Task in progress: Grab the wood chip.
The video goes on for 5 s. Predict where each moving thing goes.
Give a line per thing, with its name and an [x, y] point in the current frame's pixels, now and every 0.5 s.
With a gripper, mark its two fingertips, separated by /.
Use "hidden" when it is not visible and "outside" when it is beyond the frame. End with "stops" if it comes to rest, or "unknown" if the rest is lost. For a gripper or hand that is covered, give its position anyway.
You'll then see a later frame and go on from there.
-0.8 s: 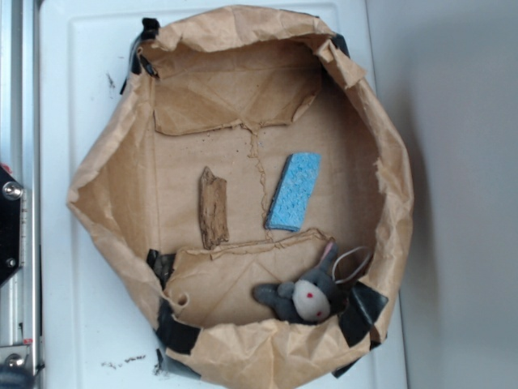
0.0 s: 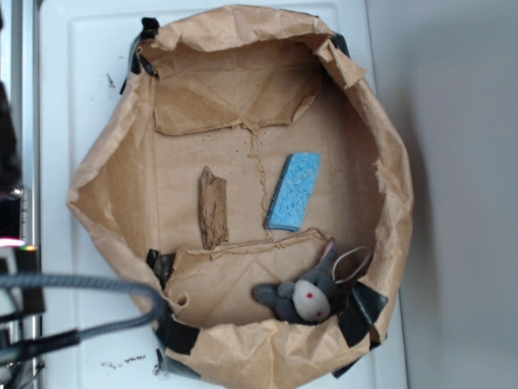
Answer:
blue sponge: [294, 191] [294, 191] [294, 191] hidden hidden hidden hidden hidden [313, 176] stops
black robot gripper: outside outside [101, 239]/[178, 239] [158, 221]/[233, 221] [217, 199]/[287, 199] [213, 194]/[281, 197] [204, 194]/[269, 201] [196, 194]/[258, 204] [190, 196]/[246, 210] [199, 200]/[233, 211] [206, 201]/[233, 212]

